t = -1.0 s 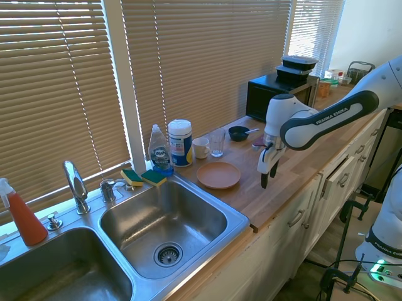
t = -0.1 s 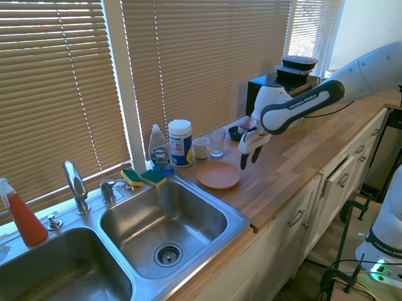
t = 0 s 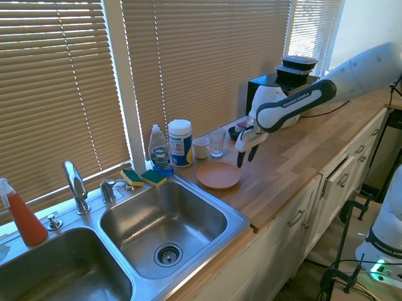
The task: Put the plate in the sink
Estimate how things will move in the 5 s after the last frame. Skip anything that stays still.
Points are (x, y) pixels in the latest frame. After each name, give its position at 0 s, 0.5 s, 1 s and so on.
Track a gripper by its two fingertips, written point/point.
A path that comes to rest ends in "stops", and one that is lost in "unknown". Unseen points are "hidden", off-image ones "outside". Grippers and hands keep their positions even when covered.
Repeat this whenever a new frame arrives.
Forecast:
orange plate: (219, 175) (219, 175) (219, 175) (218, 176) (218, 176) (217, 177) (217, 178) (214, 180) (197, 184) (181, 205) (167, 235)
robot gripper: (239, 167)/(249, 161) (227, 166)/(237, 161) (221, 169)/(230, 164) (221, 170)/(229, 165) (221, 171)/(228, 166) (224, 171)/(226, 169) (224, 170)/(226, 169) (221, 171)/(223, 170) (205, 174)/(207, 172) (189, 190)/(191, 188) (175, 215)/(177, 214)

